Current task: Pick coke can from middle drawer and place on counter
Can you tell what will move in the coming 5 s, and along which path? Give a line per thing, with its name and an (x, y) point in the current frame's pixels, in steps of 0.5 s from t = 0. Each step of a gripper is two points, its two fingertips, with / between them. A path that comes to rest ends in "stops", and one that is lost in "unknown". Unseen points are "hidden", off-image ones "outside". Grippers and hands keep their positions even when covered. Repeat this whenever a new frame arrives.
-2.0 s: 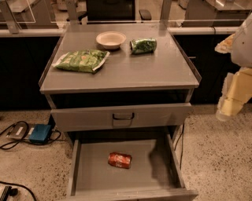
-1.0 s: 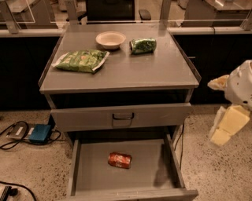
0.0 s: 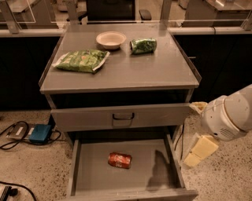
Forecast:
white gripper with yellow fingers: (184, 167)/(190, 105) (166, 172)/(174, 116) (147, 173)/(159, 123) (139, 173)/(153, 128) (130, 174)/(146, 133) (123, 173)/(140, 136) (118, 171)/(135, 136) (116, 172)/(134, 138) (115, 174)/(132, 142) (113, 177)/(131, 146) (110, 178)/(129, 147)

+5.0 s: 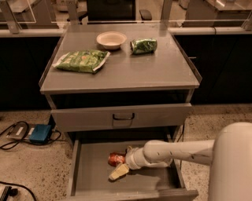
red coke can: (120, 161) (118, 161) (117, 161) (117, 161) (118, 161) (119, 161) (126, 163) (127, 160) (133, 152) (141, 142) (150, 132)
white gripper with yellow fingers: (110, 178)/(129, 147) (110, 178)/(126, 148) (111, 173)/(122, 152) (112, 168)/(119, 154) (114, 168)/(120, 154) (115, 168)/(122, 154) (121, 171)/(130, 155) (122, 169)/(129, 150) (128, 163)/(133, 141) (136, 154)/(141, 130) (144, 145)/(148, 119)

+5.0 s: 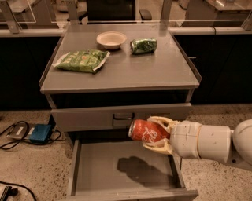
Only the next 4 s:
red coke can: (150, 132) (151, 113) (153, 94) (155, 81) (153, 73) (150, 66) (146, 62) (145, 63) (146, 65)
white gripper with yellow fingers: (144, 145)/(148, 119) (146, 125)/(150, 100) (148, 104)/(151, 81) (150, 90)/(154, 68) (149, 81)/(151, 61) (146, 73)/(148, 54) (143, 68)/(144, 51) (142, 70)/(143, 53) (143, 71)/(144, 55)

